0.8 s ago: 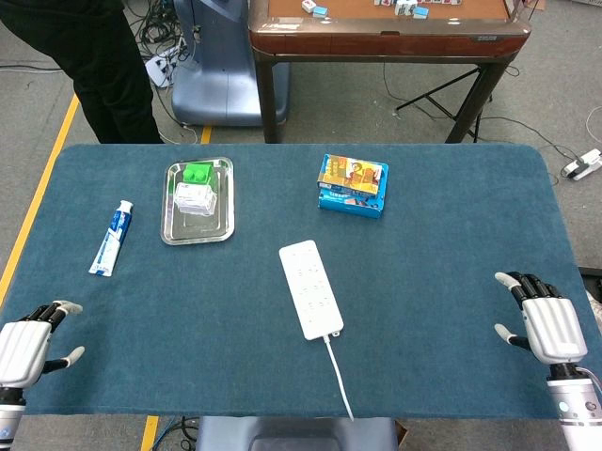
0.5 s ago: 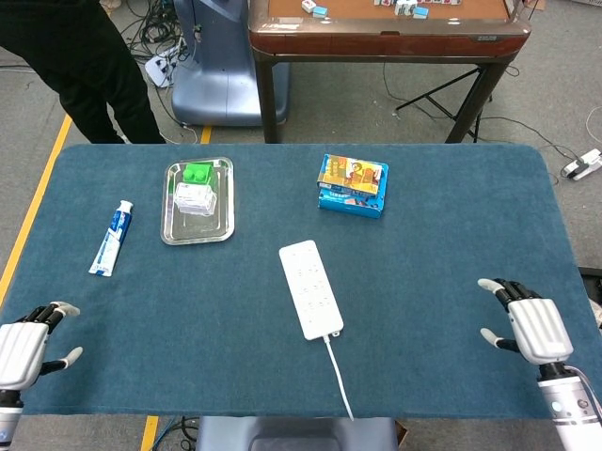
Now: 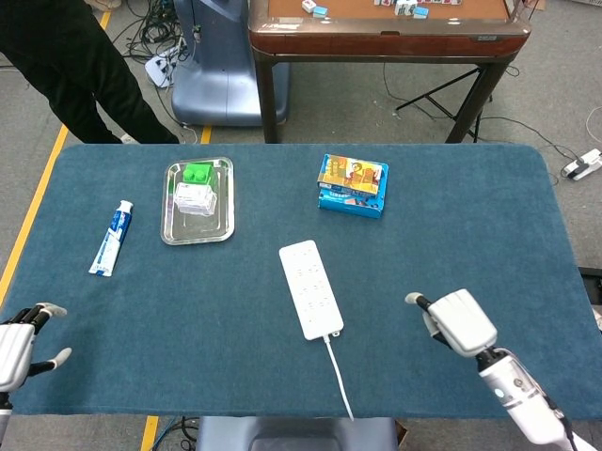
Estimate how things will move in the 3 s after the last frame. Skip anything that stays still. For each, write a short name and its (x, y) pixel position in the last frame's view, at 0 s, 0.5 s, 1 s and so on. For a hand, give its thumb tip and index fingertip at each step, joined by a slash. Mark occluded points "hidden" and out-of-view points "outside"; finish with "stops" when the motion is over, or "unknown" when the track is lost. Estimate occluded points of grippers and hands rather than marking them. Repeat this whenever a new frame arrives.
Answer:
left robot hand: (70, 350)/(65, 313) (64, 349)/(59, 312) (59, 347)/(53, 311) (56, 347)/(49, 311) (56, 347)/(49, 311) (56, 347)/(50, 310) (63, 349)/(58, 309)
right robot hand: (426, 315)/(407, 300) (375, 318)/(360, 308) (339, 321)/(327, 315) (331, 323)/(319, 318) (330, 322)/(319, 317) (330, 318)/(316, 312) (407, 306)/(390, 279)

